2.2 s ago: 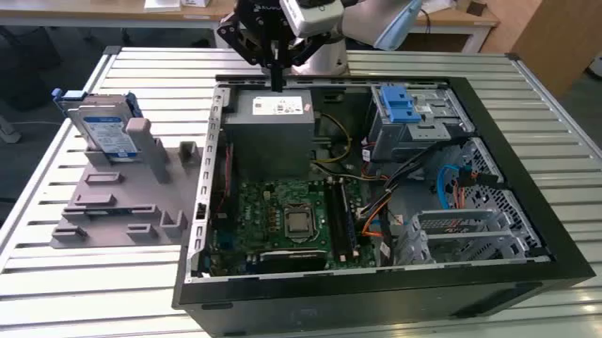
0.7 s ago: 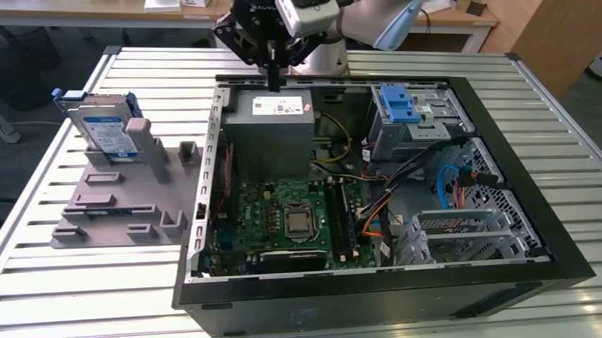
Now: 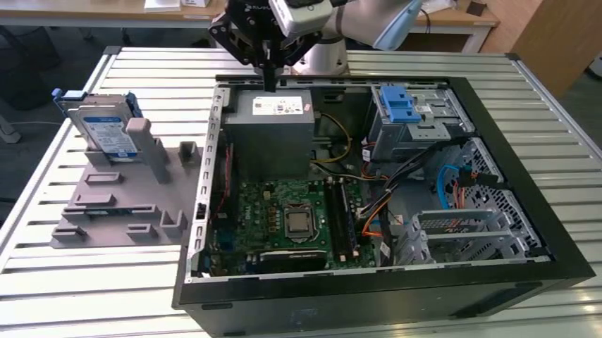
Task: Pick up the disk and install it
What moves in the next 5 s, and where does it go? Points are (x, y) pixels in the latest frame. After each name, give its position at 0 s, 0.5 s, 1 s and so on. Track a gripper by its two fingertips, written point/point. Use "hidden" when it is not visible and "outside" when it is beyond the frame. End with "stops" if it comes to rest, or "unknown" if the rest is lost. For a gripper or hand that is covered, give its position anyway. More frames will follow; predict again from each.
gripper: (272, 90)/(271, 90) (268, 89)/(268, 89) (264, 88)/(264, 88) (260, 87)/(260, 87) (256, 86)/(256, 86) (252, 85)/(252, 85) (249, 84)/(249, 84) (245, 83)/(244, 83) (241, 82)/(240, 82) (237, 81)/(236, 81) (232, 80)/(232, 80)

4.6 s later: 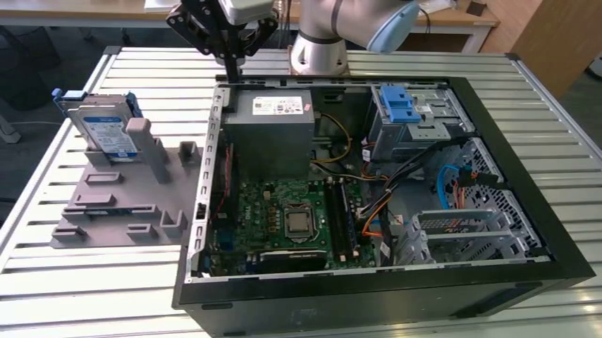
gripper: (236, 81)/(236, 81) (231, 80)/(231, 80) (225, 79)/(225, 79) (219, 79)/(218, 79) (214, 79)/(213, 79) (209, 78)/(208, 78) (204, 78)/(204, 78) (200, 77)/(199, 77) (195, 76)/(195, 76) (190, 76)/(190, 76) (185, 76)/(185, 76)

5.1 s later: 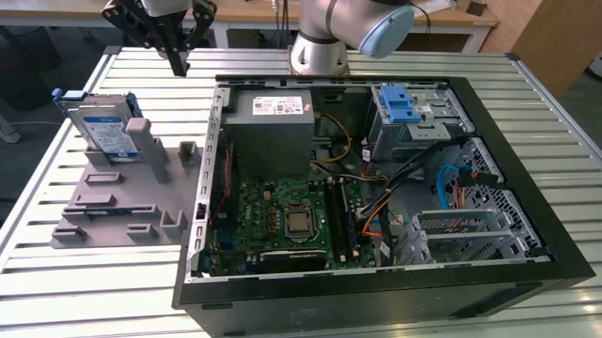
gripper: (184, 75)/(184, 75) (179, 75)/(178, 75) (174, 75)/(173, 75) (168, 74)/(167, 74) (163, 74)/(162, 74) (158, 74)/(157, 74) (153, 74)/(152, 74) (148, 73)/(147, 73) (143, 73)/(142, 73) (138, 72)/(138, 72) (134, 72)/(133, 72)

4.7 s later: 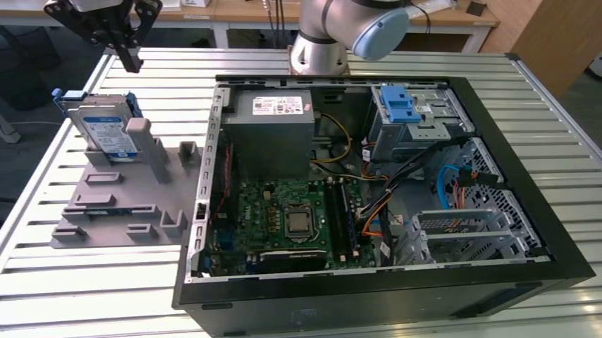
gripper: (136, 72)/(136, 72) (132, 72)/(131, 72) (127, 72)/(127, 72) (124, 72)/(123, 72) (122, 72)/(121, 72) (118, 72)/(118, 72) (113, 72)/(113, 72) (109, 71)/(108, 71) (105, 70)/(104, 70) (99, 69)/(98, 69) (93, 70)/(93, 70)

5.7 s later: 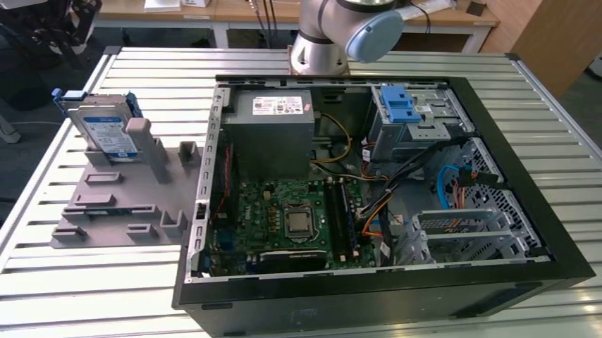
gripper: (85, 71)/(84, 71) (78, 71)/(78, 71) (72, 72)/(72, 72) (68, 72)/(68, 72) (66, 72)/(66, 72) stops

